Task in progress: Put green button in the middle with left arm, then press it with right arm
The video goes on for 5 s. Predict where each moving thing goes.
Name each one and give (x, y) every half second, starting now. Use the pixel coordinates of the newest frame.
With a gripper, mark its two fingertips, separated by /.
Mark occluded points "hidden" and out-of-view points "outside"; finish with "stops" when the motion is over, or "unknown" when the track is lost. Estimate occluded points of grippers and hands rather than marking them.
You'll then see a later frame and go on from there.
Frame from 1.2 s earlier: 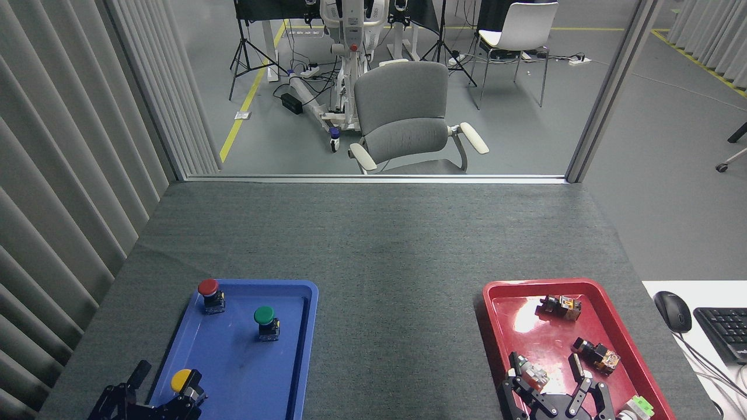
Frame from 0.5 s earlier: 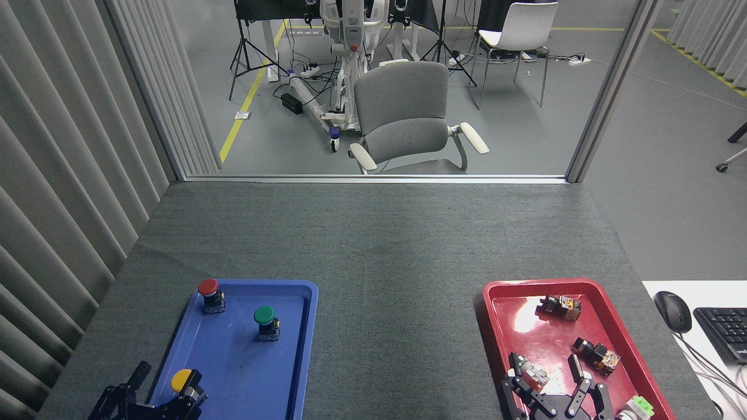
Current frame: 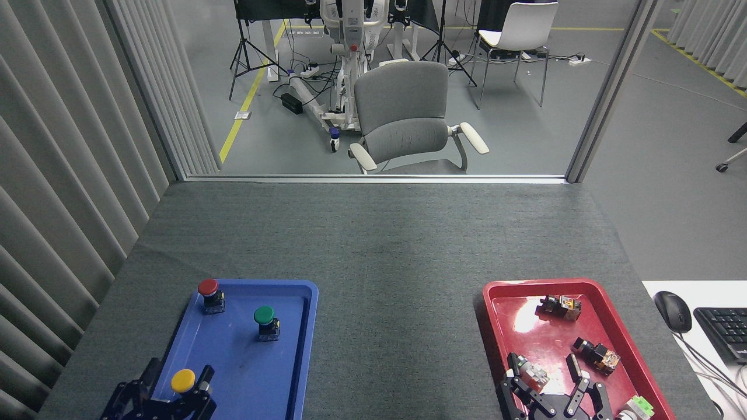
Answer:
green push button: (267, 323) (267, 323) (267, 323) (267, 323) (267, 323) (268, 323) (281, 322) (344, 331) (397, 362) (408, 369) (410, 372)
robot's left gripper: (157, 355)/(205, 361) (243, 343)/(290, 347) (247, 331)/(293, 330) (247, 325)/(291, 323) (241, 323)/(284, 319) (255, 316)/(279, 315) (276, 310)/(283, 310) (365, 325)/(371, 328) (410, 351)/(417, 356) (400, 352)/(435, 378) (388, 338)/(424, 366)
robot's right gripper: (568, 353)/(513, 353) (569, 353)/(514, 352) (567, 353)/(513, 353) (567, 356)/(513, 355) (563, 355)/(508, 355) (558, 354)/(504, 353) (557, 353)/(503, 353) (556, 352)/(502, 352) (557, 353)/(503, 352) (558, 353)/(504, 353) (552, 348)/(498, 349)

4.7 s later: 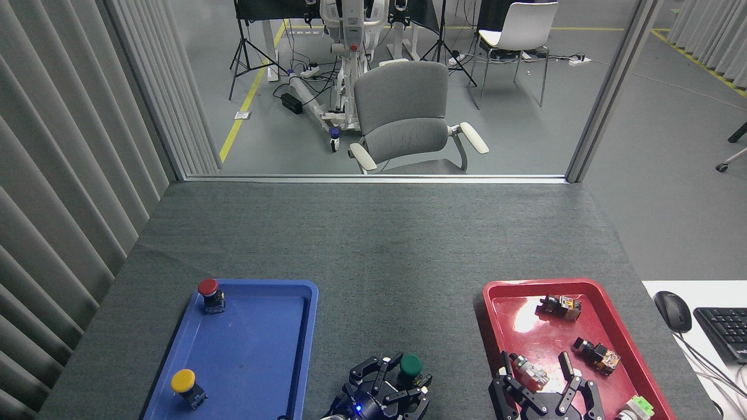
robot's left gripper: (396, 349)/(433, 376) (354, 325)/(392, 351) (230, 319)/(273, 336) (166, 344)/(215, 352) (159, 353)/(209, 357) (150, 352)/(199, 355) stops
robot's right gripper: (559, 352)/(505, 352) (528, 339)/(478, 342) (472, 330)/(451, 333) (413, 340)/(413, 340) (405, 353)/(405, 353) (404, 358)/(404, 358) (423, 334)/(406, 340) (481, 323)/(434, 331) (542, 350)/(489, 353) (570, 365)/(515, 367) (572, 365)/(517, 367)

